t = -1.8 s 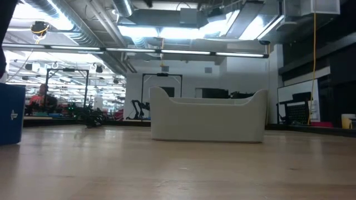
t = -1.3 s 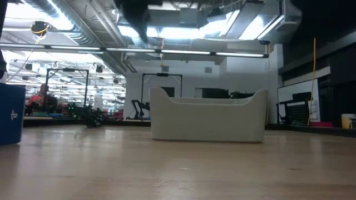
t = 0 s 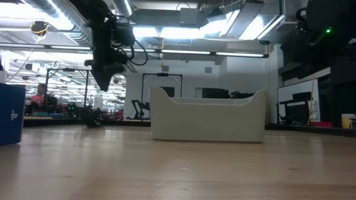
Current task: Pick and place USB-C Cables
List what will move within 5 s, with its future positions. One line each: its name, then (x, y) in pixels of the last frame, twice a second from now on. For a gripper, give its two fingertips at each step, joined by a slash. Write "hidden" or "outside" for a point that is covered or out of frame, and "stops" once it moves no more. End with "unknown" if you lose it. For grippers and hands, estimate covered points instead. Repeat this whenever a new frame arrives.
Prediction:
black coiled USB-C cable: (90, 117) (90, 117) (87, 117) (80, 107) (141, 66) (187, 63) (199, 85) (203, 96) (209, 102) (212, 106) (212, 106)
robot's left gripper: (104, 90)/(106, 91) (103, 105)/(106, 107) (88, 118)/(91, 120) (91, 118)/(91, 118) (152, 67)/(152, 67) (213, 60)/(213, 60) (216, 83)/(216, 83) (212, 95)/(211, 94) (208, 97)/(205, 98) (196, 46)/(194, 47) (213, 8)/(214, 8)
robot's right gripper: (300, 77)/(301, 77) (301, 79)/(302, 79) (302, 80)/(302, 80) (301, 80)/(302, 80) (300, 80)/(301, 80) (303, 83)/(304, 83) (305, 84)/(306, 84) (306, 85)/(306, 84) (306, 85)/(306, 85) (307, 86)/(307, 85) (311, 93)/(312, 93)

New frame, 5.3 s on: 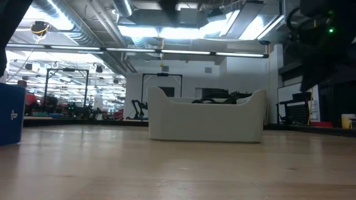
robot's left gripper: (180, 26)/(179, 23) (154, 29)/(152, 26) (130, 28)/(128, 22) (123, 39)/(118, 31) (110, 47)/(106, 39) (99, 57)/(94, 49) (95, 59)/(90, 51) (97, 62)/(92, 55) (96, 64)/(92, 58) stops
robot's right gripper: (305, 92)/(305, 92) (282, 79)/(283, 79) (279, 73)/(279, 73) (246, 61)/(246, 61) (237, 65)/(237, 65) (251, 69)/(251, 69) (262, 61)/(262, 61) (271, 70)/(271, 70) (277, 76)/(277, 76) (283, 76)/(283, 76) (288, 58)/(288, 58)

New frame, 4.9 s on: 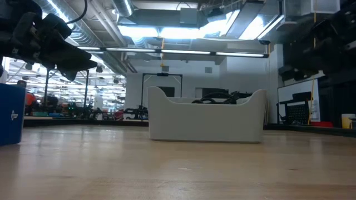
robot's right gripper: (287, 64)/(287, 64) (290, 45)/(290, 45) stops

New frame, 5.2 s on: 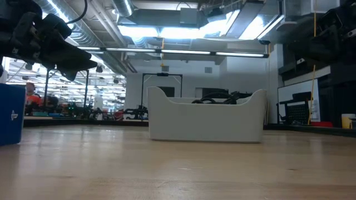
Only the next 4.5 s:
robot's left gripper: (96, 65)/(91, 58) (96, 65)/(91, 58) (96, 65)/(91, 58) (96, 65)/(91, 58) (96, 65)/(91, 58) (96, 65)/(91, 58) (96, 65)/(91, 58) (89, 47)/(80, 45) stops

